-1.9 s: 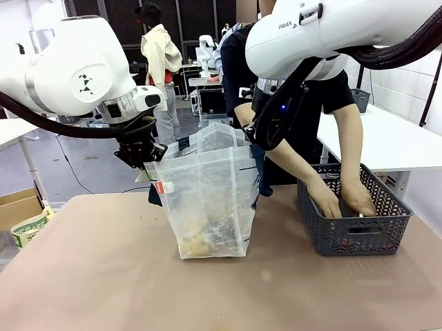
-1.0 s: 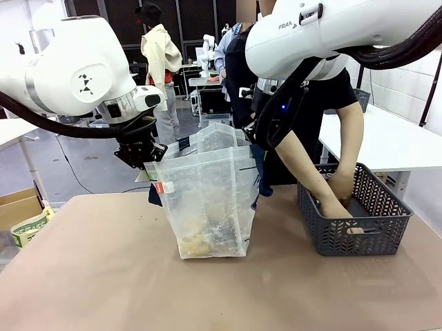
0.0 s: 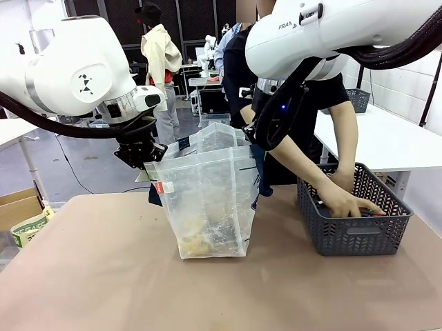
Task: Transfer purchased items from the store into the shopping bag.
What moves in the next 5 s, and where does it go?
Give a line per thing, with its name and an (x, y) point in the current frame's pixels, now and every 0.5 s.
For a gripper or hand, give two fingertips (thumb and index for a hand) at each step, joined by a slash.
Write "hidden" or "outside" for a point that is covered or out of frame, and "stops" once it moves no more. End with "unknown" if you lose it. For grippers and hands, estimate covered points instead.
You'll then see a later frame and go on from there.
dark gray perforated basket: (352, 210) (352, 210) (352, 210) (352, 210) (352, 210) (352, 210) (352, 210) (352, 210) (352, 210) (352, 208) (350, 193)
pink and black pen: (363, 222) (351, 228) hidden hidden (213, 237) (214, 243) stops
hand on the left: (363, 214)/(385, 214) (345, 217)/(342, 226) (276, 142)/(277, 151) (238, 114)/(236, 125) (219, 117)/(210, 133) (214, 110)/(210, 118) (213, 164)/(209, 175) outside outside outside outside
hand on the right: (328, 191)/(336, 201) (328, 195)/(339, 205) (305, 140)/(307, 149) (272, 116)/(273, 132) (233, 111)/(240, 142) (245, 95)/(242, 107) (297, 176)/(303, 186) (307, 179)/(311, 190) (312, 172)/(317, 184) (324, 158)/(329, 170) (324, 155)/(328, 164)
robot's left gripper: (154, 180)/(153, 180) (154, 180)/(153, 180) (154, 180)/(153, 180) (154, 180)/(153, 180) (154, 180)/(153, 180) (154, 180)/(153, 180) (154, 180)/(153, 180) (154, 180)/(153, 180) (154, 180)/(153, 180) (154, 180)/(154, 180) (168, 174)/(167, 174)
robot's right gripper: (260, 160)/(259, 160) (260, 160)/(259, 160) (260, 160)/(259, 160) (260, 160)/(259, 160) (260, 160)/(259, 160) (260, 161)/(259, 161) (260, 161)/(259, 161) (260, 161)/(259, 161) (260, 161)/(259, 161) (260, 161)/(259, 161) (251, 156)/(251, 156)

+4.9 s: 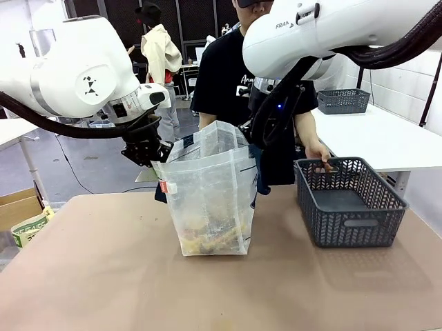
translucent shopping bag with navy handles: (212, 189) (211, 189) (209, 193) (208, 196) (208, 198) (207, 200) (207, 203) stops
dark gray perforated basket: (349, 203) (354, 153) (364, 135) (378, 128) (386, 129) (390, 129) (394, 130) stops
hand on the left: outside outside (278, 195)/(274, 206) (289, 185)/(283, 192) (305, 168)/(301, 172) (320, 151)/(322, 156) (336, 134)/(343, 140) (330, 146)/(335, 155) (311, 179)/(310, 190) (304, 192)/(301, 204) (306, 192)/(303, 204)
hand on the right: (325, 161)/(330, 170) (321, 130)/(322, 137) (332, 119)/(330, 133) (347, 115)/(343, 131) (351, 113)/(348, 128) (347, 111)/(346, 124) (343, 109)/(344, 121) outside outside outside outside
robot's left gripper: (163, 176)/(163, 176) (179, 174)/(179, 174) (188, 171)/(187, 171) (189, 172)/(188, 172) (193, 171)/(193, 171) (195, 170)/(194, 170) (208, 156)/(195, 162) (216, 153)/(191, 166) (218, 146)/(193, 161) (222, 157)/(196, 172) (218, 166)/(198, 176)
robot's right gripper: (254, 158)/(254, 158) (237, 152)/(236, 152) (223, 153)/(222, 153) (220, 155)/(220, 155) (210, 158)/(210, 158) (206, 158)/(206, 158) (205, 158)/(205, 158) (206, 159)/(205, 159) (206, 160)/(205, 160) (201, 163)/(201, 163) (200, 163)/(200, 163)

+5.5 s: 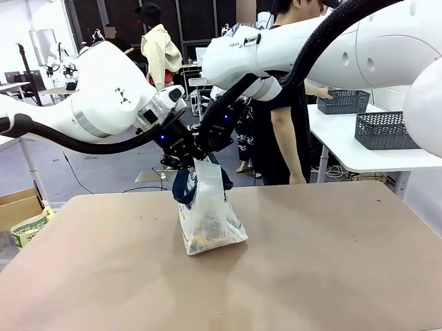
translucent shopping bag with navy handles: (208, 205) (207, 205) (207, 203) (207, 201) (207, 201) (207, 201) (207, 201) (204, 198) (188, 183) (172, 168) (126, 159)
dark gray perforated basket: (343, 101) (352, 108) (363, 114) (372, 115) stops
pink and black pen: (215, 236) (215, 237) (214, 238) (213, 239) (213, 239) (213, 239) (213, 239) (210, 236) (191, 222) (172, 208) (122, 201)
hand on the left: (308, 192)/(305, 204) (308, 192)/(304, 204) (306, 192)/(302, 204) (303, 193)/(299, 204) (300, 193)/(297, 205) (297, 193)/(294, 205) (293, 193)/(289, 205) (288, 195)/(284, 206) (287, 196)/(282, 207) (285, 196)/(280, 207) outside
hand on the right: (329, 90)/(332, 97) (337, 100)/(340, 107) (348, 107)/(349, 114) (357, 108)/(357, 115) outside outside outside outside outside outside outside
robot's left gripper: (209, 170)/(202, 174) (202, 172)/(201, 172) (200, 173)/(199, 174) (200, 173)/(199, 173) (200, 173)/(199, 173) (200, 173)/(199, 173) (200, 173)/(200, 173) (199, 173)/(199, 174) (181, 161)/(180, 161) (157, 140)/(157, 140) (103, 131)/(103, 131)
robot's right gripper: (201, 162)/(201, 162) (199, 162)/(199, 162) (206, 158)/(200, 156) (233, 146)/(215, 136) (282, 156)/(261, 155) (310, 138)/(298, 149) (288, 114)/(275, 123) (295, 116)/(282, 125) stops

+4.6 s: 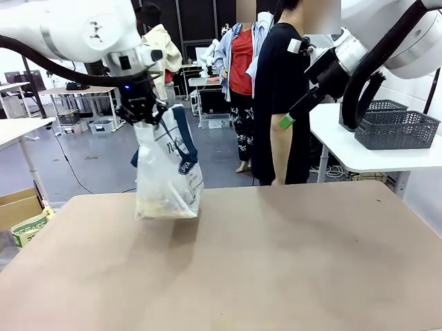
translucent shopping bag with navy handles: (168, 165) (119, 160) (82, 168) (64, 190) (59, 197) (49, 202) stops
pink and black pen: (168, 205) (114, 203) (79, 212) (52, 239) (56, 245) (45, 248) stops
robot's left gripper: (149, 137)/(148, 137) (92, 132)/(92, 132) (55, 147)/(55, 147) (32, 167)/(32, 167) (24, 181)/(24, 181) (16, 187)/(16, 187) (18, 189)/(17, 189) (18, 189)/(17, 189) (30, 182)/(12, 186) (34, 176)/outside (31, 170)/outside

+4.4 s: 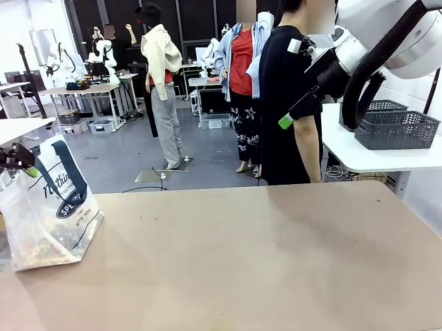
robot's left gripper: (33, 176)/(2, 184) (33, 172)/outside (44, 161)/(8, 167) (75, 167)/(51, 162) (90, 168)/(81, 159) (103, 160)/(97, 154) stops
robot's right gripper: (295, 116)/(282, 125) (295, 116)/(282, 125) (290, 117)/(278, 125) (284, 133)/(282, 141) (294, 140)/(297, 151) (300, 141)/(303, 152) stops

